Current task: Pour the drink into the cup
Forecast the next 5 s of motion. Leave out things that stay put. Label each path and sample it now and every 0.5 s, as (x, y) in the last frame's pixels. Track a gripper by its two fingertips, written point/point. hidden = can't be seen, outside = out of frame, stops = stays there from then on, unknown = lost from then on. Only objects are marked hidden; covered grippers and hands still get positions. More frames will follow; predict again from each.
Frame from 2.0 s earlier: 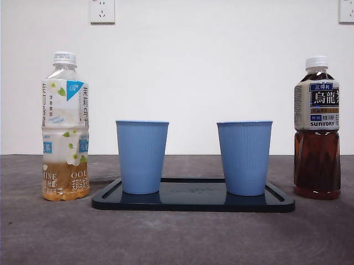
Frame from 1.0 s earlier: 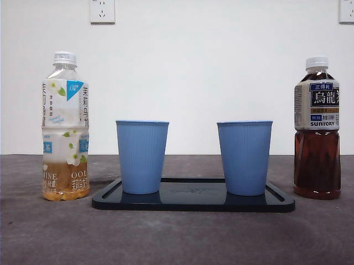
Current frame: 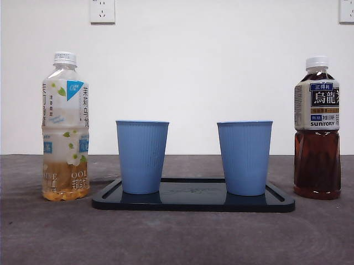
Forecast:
dark oolong tea bottle: (317, 129) (317, 129) (317, 129) (317, 129) (317, 129) (317, 129) (318, 129) (326, 110) (322, 91) (320, 93) (320, 95)
right gripper: outside outside outside outside (314, 72)/(352, 85) (292, 108)/(343, 117) (290, 136)/(335, 139) (300, 121)/(344, 115) (324, 114)/(342, 87) (338, 119)/(336, 86) (341, 121)/(335, 87)

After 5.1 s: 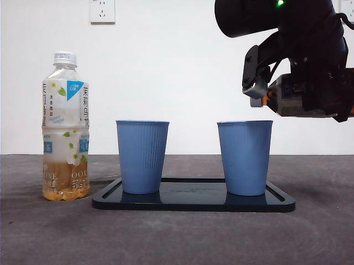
dark oolong tea bottle: (320, 95) (320, 95) (320, 82) (328, 59) (330, 116) (326, 129) stops
left gripper: outside outside outside outside outside outside outside (58, 59)/(9, 82) (81, 100)/(32, 115) (92, 119)/(46, 130) (90, 125)/(44, 131)
right gripper: (341, 121)/(335, 87) (341, 121)/(335, 87) (331, 109)/(339, 76) (301, 69)/(346, 63) (304, 126)/(349, 127) (296, 116)/(345, 118) (293, 66)/(344, 70) (312, 19)/(353, 28) outside outside outside

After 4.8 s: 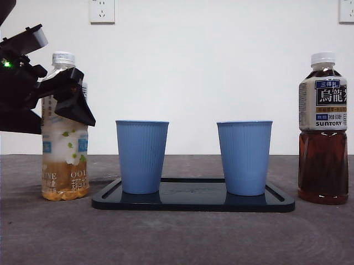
white-labelled jasmine tea bottle: (65, 128) (55, 127) (50, 96) (50, 96) (52, 93) (57, 84) (55, 78) (55, 88) (54, 96) (54, 90) (63, 57)
left gripper: (95, 124)/(49, 133) (84, 125)/(39, 128) (79, 96)/(35, 88) (75, 106)/(44, 86) (68, 113)/(53, 83) (68, 108)/(60, 76) (63, 104)/(60, 70) (61, 113)/(60, 80) (59, 121)/(61, 88) (61, 113)/(57, 81) (95, 61)/(54, 43)

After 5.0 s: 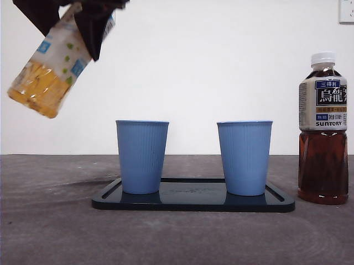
white-labelled jasmine tea bottle: (63, 56) (59, 78) (62, 107) (67, 126) (65, 127) (61, 128) stops
left gripper: (96, 60)/(54, 42) (87, 84)/(42, 77) (87, 108)/(45, 110) (93, 126)/(50, 127) (95, 124)/(47, 127) (86, 101)/(29, 106) (58, 59)/(0, 69) outside outside outside outside

